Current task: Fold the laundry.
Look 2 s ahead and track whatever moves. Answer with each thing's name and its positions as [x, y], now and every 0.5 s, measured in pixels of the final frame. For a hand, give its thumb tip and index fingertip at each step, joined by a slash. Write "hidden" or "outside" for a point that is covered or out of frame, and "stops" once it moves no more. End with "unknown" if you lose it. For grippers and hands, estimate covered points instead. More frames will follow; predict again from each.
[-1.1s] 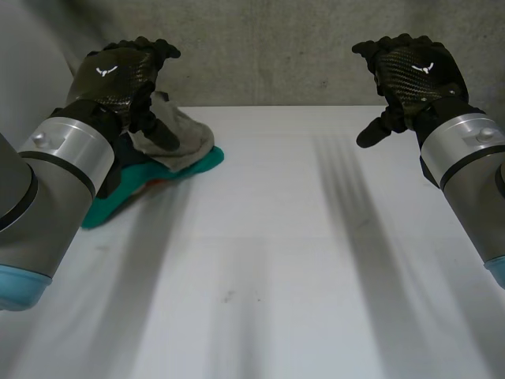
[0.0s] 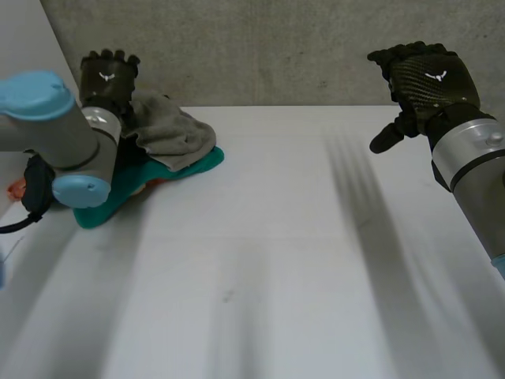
grey-brown cloth: [159, 129] [159, 129] [159, 129] [181, 103] [202, 77]
left robot hand: [134, 121]/[137, 60] [169, 66]/[169, 38] [151, 85]/[154, 49] [176, 80]/[184, 46] [223, 33]/[233, 14]
right robot hand: [373, 149]/[369, 57] [386, 145]/[382, 52] [397, 138]/[393, 43] [408, 133]/[407, 38] [417, 130]/[417, 36]

